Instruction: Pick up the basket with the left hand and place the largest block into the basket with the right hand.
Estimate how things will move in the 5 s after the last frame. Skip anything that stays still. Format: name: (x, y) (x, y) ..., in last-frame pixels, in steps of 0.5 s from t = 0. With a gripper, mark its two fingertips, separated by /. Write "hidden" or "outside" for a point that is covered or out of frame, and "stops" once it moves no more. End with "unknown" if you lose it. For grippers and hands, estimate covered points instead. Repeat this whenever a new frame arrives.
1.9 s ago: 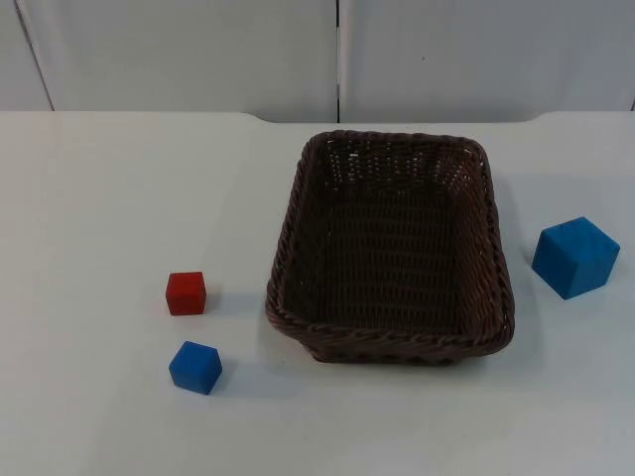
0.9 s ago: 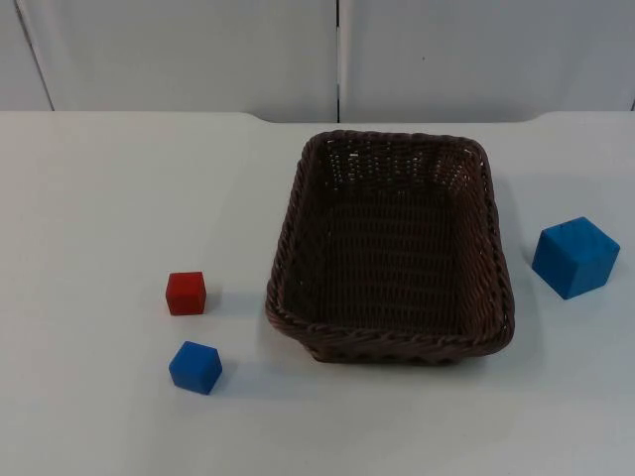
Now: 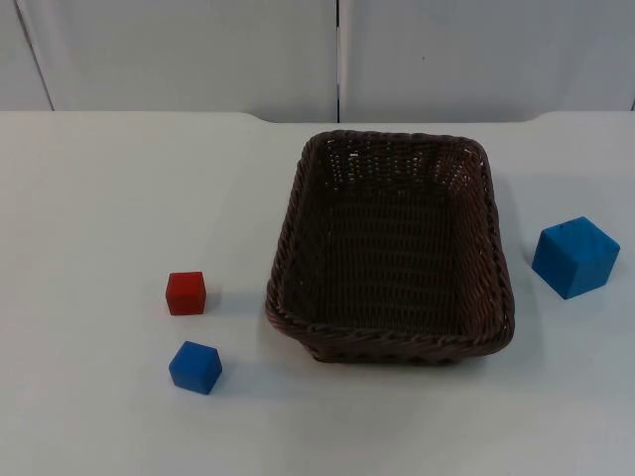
brown wicker basket: (391, 248) (391, 248) (391, 248) (391, 248) (391, 248) (391, 248) (391, 248) (391, 248) (391, 248) (391, 254) (396, 203)
robot's left gripper: outside outside outside (87, 91)/(187, 94) (177, 114)/(262, 115) (209, 167)/(287, 163) (257, 186)/(332, 185) (261, 227)/(334, 224) (270, 242)/(332, 237) (309, 249)/(320, 247) (318, 226)/(328, 223)

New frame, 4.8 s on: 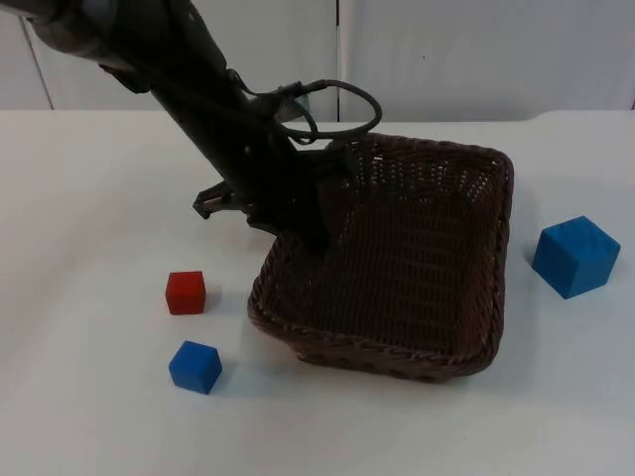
brown wicker basket: (391, 258) (405, 122) (401, 137) (372, 198) (343, 260) (336, 270) (329, 280) stops
robot's left gripper: (315, 249)/(325, 246) (324, 124)/(335, 121) (317, 119)/(328, 115) (268, 189)/(281, 186) (238, 227)/(252, 223) (222, 277)/(236, 273) (219, 253)/(233, 249) stops

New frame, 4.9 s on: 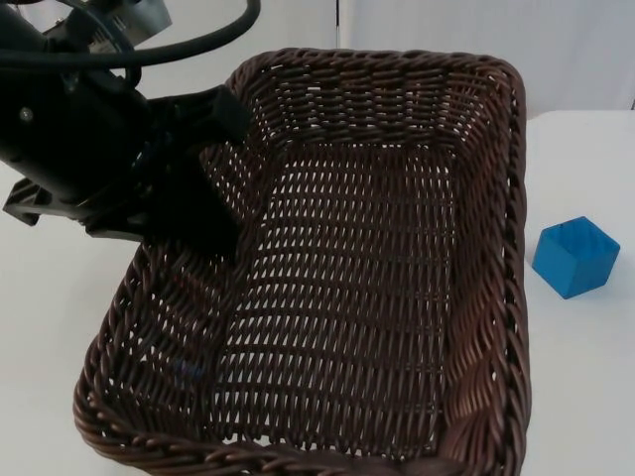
brown wicker basket: (328, 276) (328, 276) (327, 276) (327, 276) (326, 276) (325, 276) (322, 276) (319, 276) (316, 276) (315, 273) (315, 271)
large blue block: (575, 257) (575, 257) (575, 257) (575, 257) (575, 257) (575, 255) (573, 249) (571, 242) (576, 219) (607, 136) (623, 64)
robot's right gripper: outside outside outside (614, 158)/outside (561, 218)/(632, 196) (536, 252)/(601, 229) (522, 271)/(584, 249) (530, 277)/(574, 260) (547, 220)/(586, 206) outside outside

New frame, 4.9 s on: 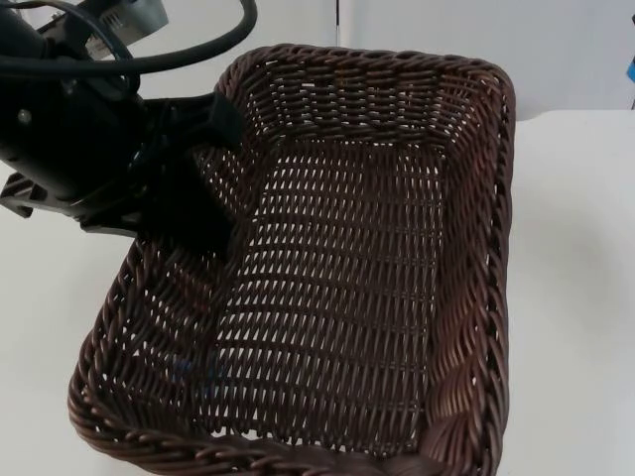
brown wicker basket: (315, 271) (315, 271) (315, 271) (315, 271) (315, 269) (313, 270) (312, 271) (312, 271) (316, 262) (348, 246) (379, 259)
large blue block: (632, 69) (586, 43) (540, 17) (458, 21) (435, 60) (419, 116) (407, 161) (407, 161) (407, 152) (418, 152) (428, 186)
robot's left gripper: (211, 243)/(225, 240) (211, 243)/(225, 239) (211, 243)/(225, 239) (211, 242)/(225, 239) (211, 240)/(225, 237) (211, 240)/(225, 237) (209, 241)/(223, 237) (209, 241)/(223, 237) (209, 238)/(223, 235) (245, 239)/(257, 236) (290, 246)/(301, 242)
robot's right gripper: outside (622, 78)/outside (504, 18)/outside (425, 23)/(474, 0) (402, 62)/(450, 39) (371, 148)/(415, 124) (362, 154)/(421, 122) outside outside stops

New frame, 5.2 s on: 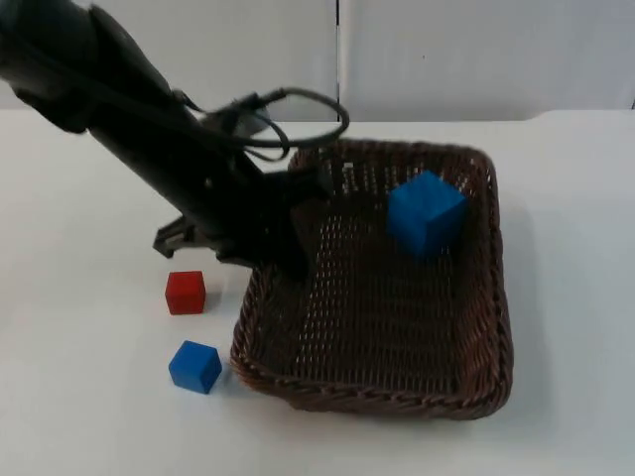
brown wicker basket: (380, 282) (379, 296) stops
large blue block: (427, 214) (425, 230) (427, 234) stops
robot's left gripper: (295, 275)/(305, 272) (296, 291)/(306, 288) (293, 293)/(320, 283) (287, 272)/(344, 248) (273, 154)/(335, 132) (231, 42)/(302, 24) (171, 22)/(250, 6) (36, 39)/(125, 35) outside outside outside

